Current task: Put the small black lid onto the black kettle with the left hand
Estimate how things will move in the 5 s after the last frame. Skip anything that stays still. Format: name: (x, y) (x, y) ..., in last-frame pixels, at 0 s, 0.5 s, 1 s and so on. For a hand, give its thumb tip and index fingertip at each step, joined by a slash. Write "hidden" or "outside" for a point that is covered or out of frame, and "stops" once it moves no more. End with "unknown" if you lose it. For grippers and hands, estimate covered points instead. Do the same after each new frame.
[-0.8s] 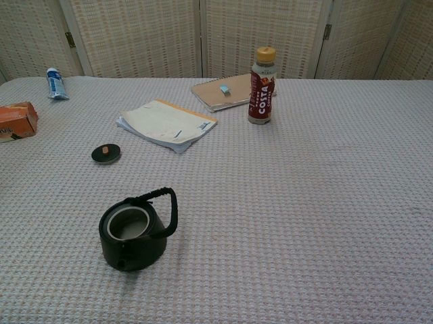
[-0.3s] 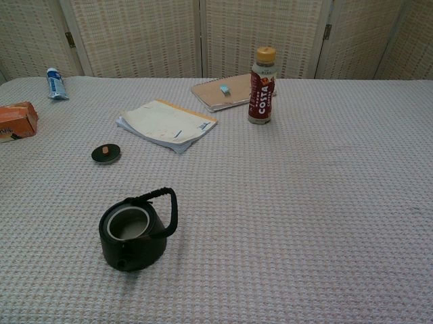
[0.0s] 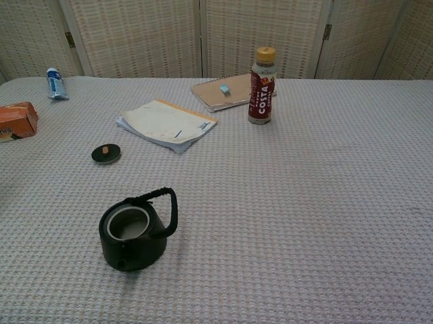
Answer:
small black lid with wooden knob: (106, 154) (106, 154) (106, 154) (106, 154) (106, 154) (106, 154) (105, 153) (100, 150) (96, 152) (110, 183) (129, 206)
left robot hand: outside (20, 140)/(49, 95) (62, 152)/(88, 112) (90, 162)/(114, 128) (96, 166)/(117, 137) (99, 166)/(116, 143) (97, 164)/(112, 146) (92, 161)/(107, 141) (85, 165)/(109, 142) (94, 197)/(127, 172) (110, 218)/(149, 196)

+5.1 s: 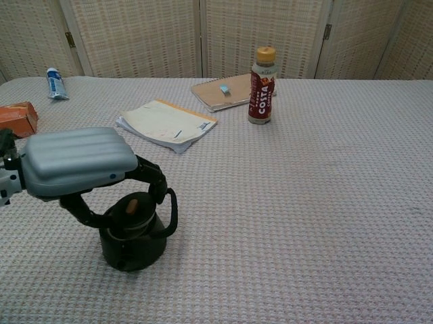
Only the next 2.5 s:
small black lid with wooden knob: (133, 211) (130, 213) (122, 215) (124, 214) (131, 216) (129, 220)
left robot hand: (113, 221)/(154, 200) (112, 224)/(151, 202) (104, 226)/(143, 206) (106, 225)/(143, 199) (108, 227)/(153, 195) (95, 224)/(144, 186)

